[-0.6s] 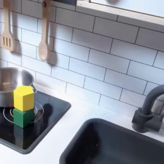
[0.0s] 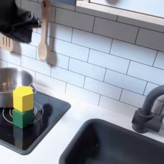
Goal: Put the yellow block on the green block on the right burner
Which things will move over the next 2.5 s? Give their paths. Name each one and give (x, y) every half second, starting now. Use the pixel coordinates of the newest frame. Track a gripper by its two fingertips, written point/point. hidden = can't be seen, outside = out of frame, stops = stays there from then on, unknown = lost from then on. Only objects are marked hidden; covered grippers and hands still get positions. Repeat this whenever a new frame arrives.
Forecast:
gripper: (30, 34)/(30, 34) (41, 89)/(41, 89) (38, 119)/(38, 119) (31, 120)/(39, 123) (23, 115)/(43, 123) (23, 115)/(43, 124)

